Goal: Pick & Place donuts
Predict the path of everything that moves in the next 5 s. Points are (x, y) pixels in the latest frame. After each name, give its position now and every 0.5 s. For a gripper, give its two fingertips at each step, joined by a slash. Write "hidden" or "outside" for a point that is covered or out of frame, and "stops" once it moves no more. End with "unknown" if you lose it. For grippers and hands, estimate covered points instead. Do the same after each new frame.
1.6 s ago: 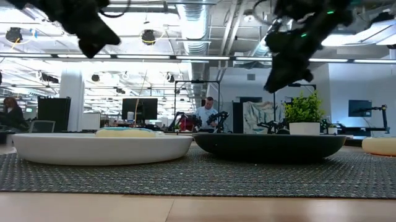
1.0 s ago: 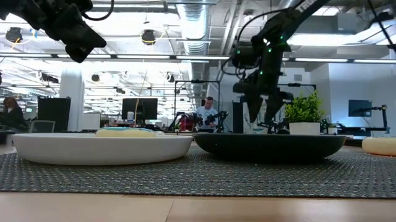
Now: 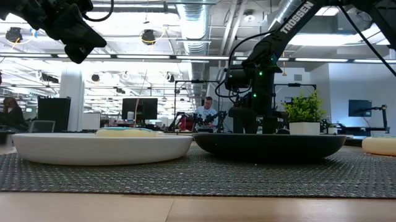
chocolate-iced donut: hidden hidden hidden (250, 126) (219, 68) (158, 23) (145, 99) (157, 109) (151, 110) (148, 109) (131, 98)
robot's right gripper: (250, 146)/(263, 145) (251, 146)/(260, 145) (252, 146)/(260, 145) (251, 131)/(258, 131) (237, 88)/(244, 92) (153, 39)/(167, 53) (148, 111)/(166, 115) (162, 122)/(180, 125) (153, 120)/(179, 124) (149, 119)/(176, 124) (136, 113)/(166, 123)

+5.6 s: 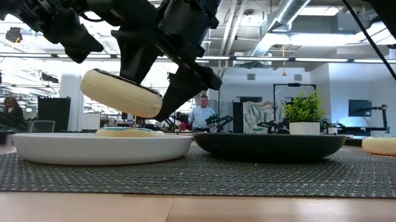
chocolate-iced donut: (122, 93) (128, 98) (125, 95) (127, 95) (125, 94) (126, 95) (126, 97) (121, 100) (117, 103) (105, 122) (103, 128)
robot's left gripper: (103, 49)/(103, 49) (103, 49)/(103, 49) (103, 50)/(103, 50) (103, 50)/(103, 50) (81, 34)/(81, 34) (68, 22)/(68, 22) (99, 59)/(99, 59) (101, 80)/(101, 80) (91, 88)/(91, 88) (84, 86)/(84, 86) (80, 85)/(80, 85)
robot's right gripper: (123, 106)/(158, 120) (129, 109)/(166, 123) (128, 109)/(163, 122) (133, 110)/(169, 127) (128, 108)/(165, 125) (128, 109)/(164, 125) (128, 108)/(163, 125) (120, 104)/(157, 122) (118, 103)/(157, 122) (124, 119)/(163, 133) (129, 109)/(168, 126)

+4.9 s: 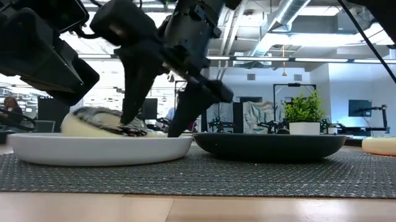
robot's left gripper: (79, 88)/(79, 88) (82, 61)/(82, 61) (98, 32)/(98, 32) outside outside outside outside outside outside outside outside
robot's right gripper: (130, 123)/(169, 138) (163, 60)/(190, 78) (223, 44)/(223, 45) (321, 50)/(321, 50) (343, 67)/(343, 67) (343, 75)/(343, 75) (343, 75)/(343, 75) (343, 75)/(343, 75) (334, 79)/(334, 79) stops

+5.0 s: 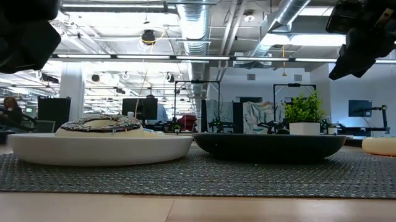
small purple-iced donut: hidden hidden (94, 84) (164, 86) (232, 100) (228, 121) (228, 127) (222, 130) (218, 130) stops
robot's left gripper: outside outside (2, 99)/(25, 93) (187, 103)/(201, 99) (223, 113)/(238, 108) (227, 127)/(244, 122) (219, 129)/(240, 124) (215, 126)/(245, 118) (189, 70)/(207, 66) (153, 72)/(155, 70) (150, 89)/(153, 87)
robot's right gripper: (331, 79)/(331, 79) (331, 79)/(331, 79) (331, 79)/(331, 79) (331, 79)/(331, 79) (331, 80)/(331, 80) (332, 80)/(332, 80) (332, 80)/(332, 80) (332, 80)/(332, 80) (329, 79)/(329, 79) (316, 77)/(316, 77) (305, 77)/(305, 77)

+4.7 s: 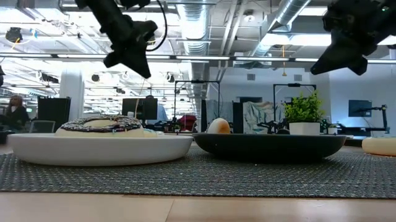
chocolate-iced donut: (100, 130) (100, 130) (100, 130) (100, 130) (100, 130) (100, 130) (100, 130) (99, 131) (101, 135) (103, 138) (104, 138)
white-iced donut with sprinkles: hidden hidden hidden hidden hidden hidden (100, 62) (78, 95) (67, 114) (66, 121) (66, 122)
robot's left gripper: (149, 78)/(150, 77) (147, 102)/(153, 99) (143, 124)/(150, 123) (141, 140)/(147, 141) (141, 138)/(145, 138) (138, 90)/(143, 88) (94, 75)/(101, 71) (72, 113)/(80, 110) (58, 118)/(73, 114) (47, 121)/(70, 115) (61, 79)/(81, 68)
robot's right gripper: (312, 74)/(312, 74) (299, 83)/(299, 83) (292, 84)/(292, 84) (289, 80)/(289, 80) (291, 82)/(291, 82) (295, 82)/(295, 82) (297, 79)/(297, 79) (296, 75)/(296, 75) (292, 69)/(292, 69) stops

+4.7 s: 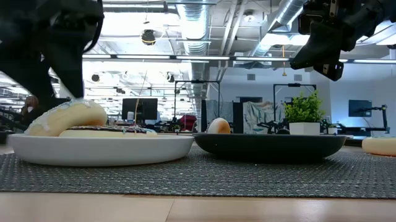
small pale donut: hidden hidden hidden hidden hidden hidden hidden hidden hidden (303, 123) (291, 133)
robot's left gripper: (56, 110)/(79, 101) (71, 65)/(90, 54) (127, 48)/(127, 45) (133, 52)/(133, 52) (128, 50)/(128, 50) (127, 52)/(127, 52) (129, 49)/(129, 49) (129, 49)/(129, 49) (129, 49)/(129, 49) (129, 48)/(129, 48) (126, 52)/(126, 52)
robot's right gripper: (292, 68)/(292, 68) (292, 69)/(292, 69) (290, 69)/(290, 69) (311, 59)/(311, 59) outside outside outside outside (362, 111)/(372, 115) (295, 144)/(301, 146) (278, 133)/(290, 136)

